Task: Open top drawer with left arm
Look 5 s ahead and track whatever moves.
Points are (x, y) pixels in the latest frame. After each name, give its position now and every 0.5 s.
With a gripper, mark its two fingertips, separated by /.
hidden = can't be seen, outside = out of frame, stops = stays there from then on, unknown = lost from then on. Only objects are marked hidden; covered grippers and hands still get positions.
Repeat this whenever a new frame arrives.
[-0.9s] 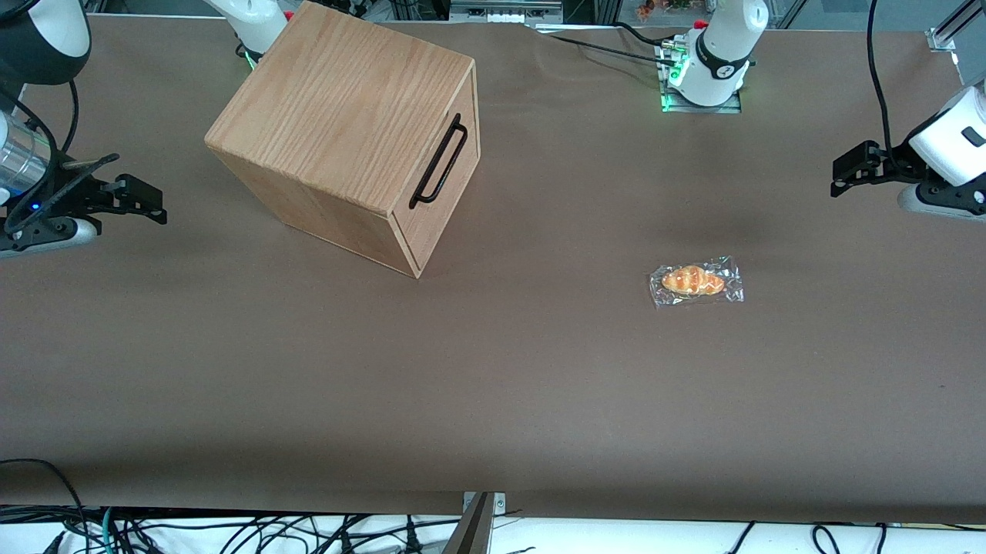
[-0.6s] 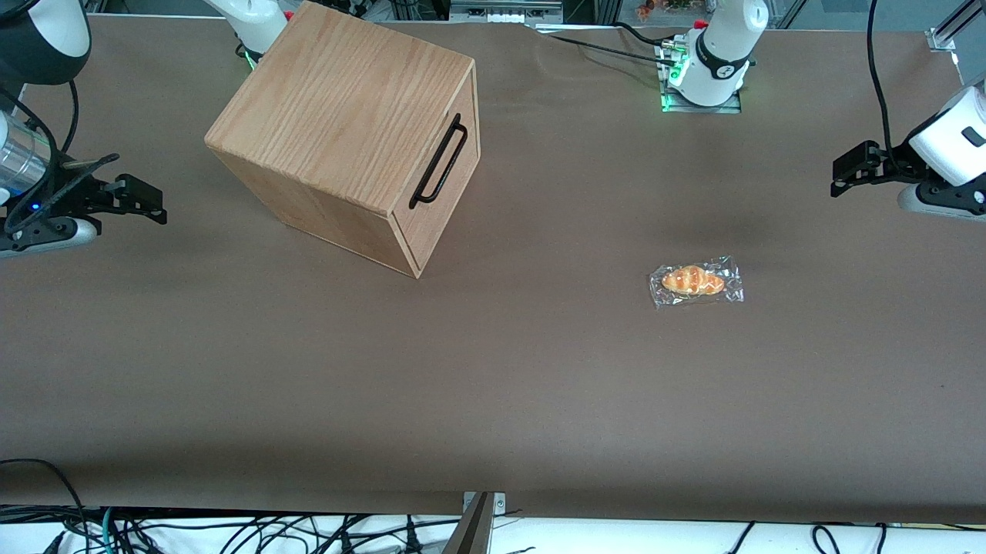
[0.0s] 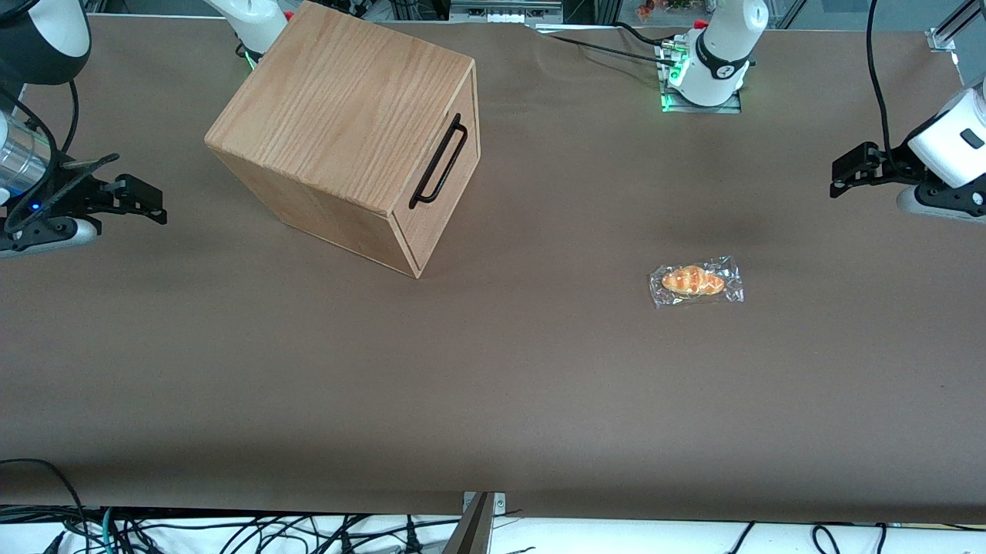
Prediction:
wooden drawer with black handle: (359, 132) (359, 132) (359, 132) (359, 132) (359, 132) (359, 132) (359, 132) (359, 132) (360, 132) (366, 135) (387, 145)
gripper: (834, 192)/(899, 201) (834, 192)/(898, 202) (834, 192)/(898, 202) (826, 196)/(889, 205) (726, 207)/(777, 222) (587, 200)/(630, 221) (480, 181)/(524, 201) (443, 172)/(486, 191) (435, 169)/(477, 188) (440, 178)/(481, 197) (459, 203)/(502, 220)

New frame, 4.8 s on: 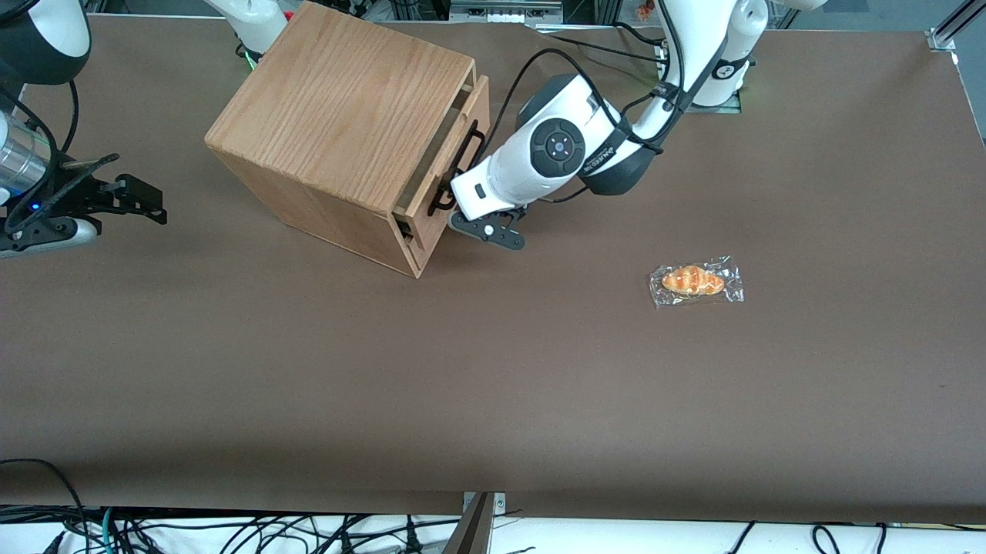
wooden drawer with black handle: (376, 140) (408, 153) (433, 163) (437, 165) stops
gripper: (450, 193)/(493, 211) (479, 216)/(522, 231) (503, 226)/(546, 238) (513, 229)/(557, 241) (548, 242)/(595, 251) (660, 269)/(706, 271) (772, 269)/(822, 281) (830, 221)/(895, 231) (823, 193)/(888, 203) (815, 194)/(877, 202) (816, 194)/(877, 202)

